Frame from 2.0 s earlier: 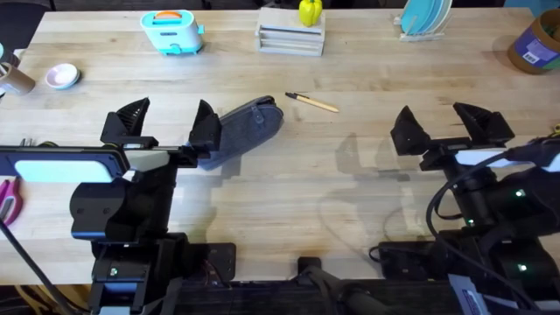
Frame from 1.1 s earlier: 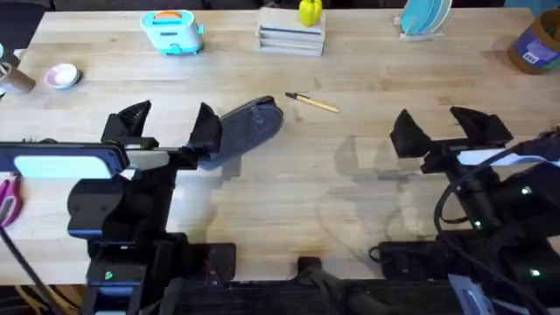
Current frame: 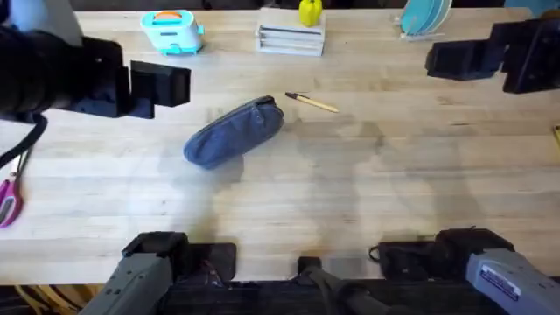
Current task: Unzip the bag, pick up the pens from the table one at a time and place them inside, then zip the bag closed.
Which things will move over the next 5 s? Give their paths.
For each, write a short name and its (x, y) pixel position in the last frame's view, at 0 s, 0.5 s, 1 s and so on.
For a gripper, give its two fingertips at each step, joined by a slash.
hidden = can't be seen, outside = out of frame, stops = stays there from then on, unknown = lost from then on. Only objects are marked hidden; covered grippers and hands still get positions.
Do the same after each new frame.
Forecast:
robot's left gripper: (104, 68)/(173, 79) (122, 104)/(182, 124) (152, 111)/(200, 134) (179, 130)/(218, 150) (189, 130)/(223, 151) (197, 130)/(223, 153) (190, 129)/(214, 153) (190, 129)/(214, 153) (202, 140)/(202, 140) stops
robot's right gripper: (433, 57)/(489, 53) (433, 57)/(489, 53) (433, 57)/(489, 53) (425, 60)/(478, 57) (418, 64)/(469, 61) (418, 64)/(469, 61) (418, 64)/(469, 61) (418, 64)/(469, 61) (413, 61)/(462, 61) (312, 87)/(348, 75) (260, 117)/(295, 104)

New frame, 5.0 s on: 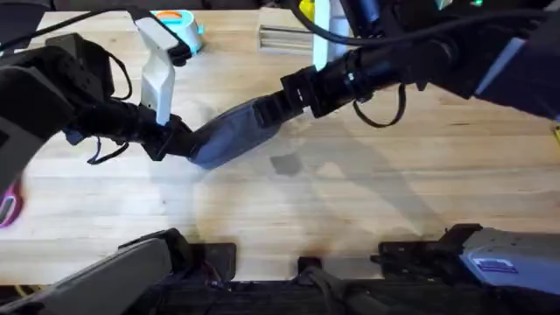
robot's right gripper: (260, 117)/(295, 104) (245, 124)/(280, 117) (235, 119)/(268, 112) (244, 117)/(258, 114) (251, 115)/(251, 115) (248, 102)/(248, 102) (250, 100)/(250, 100) (224, 109)/(224, 109) (198, 121)/(198, 121) (186, 124)/(195, 120) (224, 91)/(261, 78)

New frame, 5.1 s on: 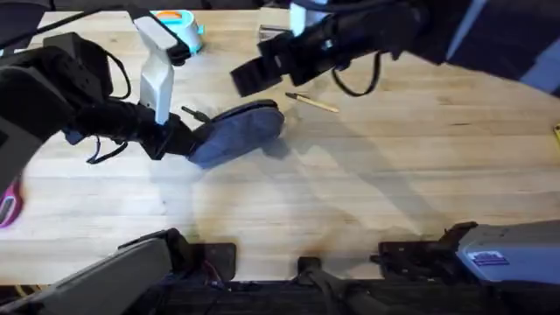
robot's left gripper: (201, 139)/(201, 139) (189, 126)/(213, 151) (149, 105)/(184, 134) (120, 105)/(165, 135) (139, 111)/(175, 150) (143, 107)/(175, 151) (132, 110)/(168, 151) stops
robot's right gripper: (240, 85)/(276, 70) (266, 78)/(301, 65) (252, 81)/(281, 54) (254, 95)/(252, 45) (250, 76)/(249, 73) (238, 99)/(238, 98) (237, 110)/(237, 110) (233, 115)/(233, 115) (229, 127)/(229, 127) (233, 145)/(226, 111) (232, 144)/(226, 110)

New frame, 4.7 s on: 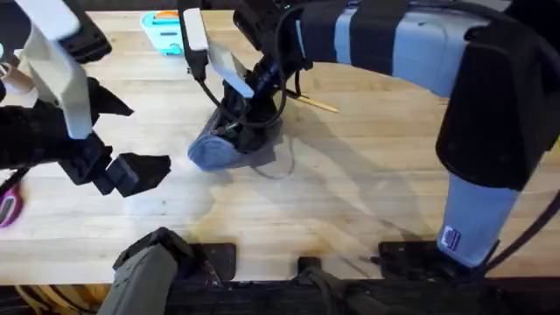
tan pen with black tip: (312, 102) (312, 102) (312, 102) (312, 102) (312, 102) (312, 102) (316, 97) (284, 76) (267, 90) hidden hidden
robot's right gripper: (233, 145)/(226, 111) (231, 103)/(237, 64) (307, 73)/(331, 42) (319, 85)/(345, 59) (312, 109)/(335, 87) (315, 113)/(328, 99) (322, 108)/(322, 107) (303, 75)/(303, 75) (284, 98)/(284, 98) (286, 108)/(286, 108) (255, 120)/(255, 120)

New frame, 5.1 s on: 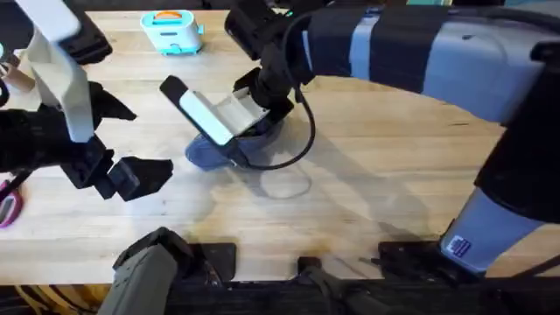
robot's left gripper: (137, 115)/(172, 156) (138, 116)/(173, 157) (138, 117)/(173, 157) (143, 121)/(169, 161) (148, 124)/(163, 161) (150, 120)/(164, 153) (153, 116)/(168, 150) stops
robot's right gripper: (250, 123)/(250, 122) (251, 136)/(223, 107) (253, 137)/(224, 106) (252, 105)/(246, 58) (239, 87)/(266, 60) (196, 118)/(236, 108) (199, 132)/(238, 126) (179, 132)/(217, 130) (169, 133)/(206, 133) (166, 130)/(203, 131) (162, 118)/(200, 120)

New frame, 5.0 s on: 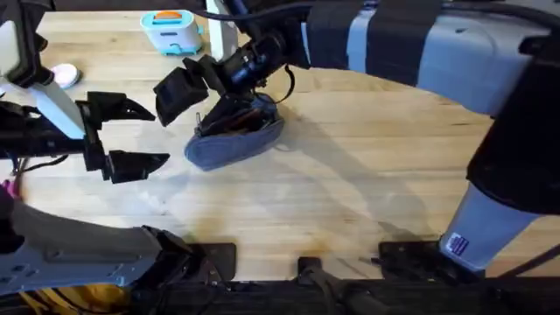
robot's left gripper: (154, 116)/(168, 150) (156, 118)/(170, 152) (156, 120)/(169, 153) (156, 121)/(169, 154) (156, 121)/(169, 154) (156, 121)/(169, 154) (157, 121)/(169, 154) (167, 117)/(178, 151) (179, 112)/(187, 149) (189, 111)/(195, 142) (191, 117)/(194, 137)
robot's right gripper: (162, 118)/(200, 120) (162, 107)/(200, 108) (175, 125)/(211, 105) (177, 137)/(211, 112) (178, 141)/(205, 120) (191, 132)/(195, 129) (193, 127)/(193, 127) (186, 103)/(186, 103) stops

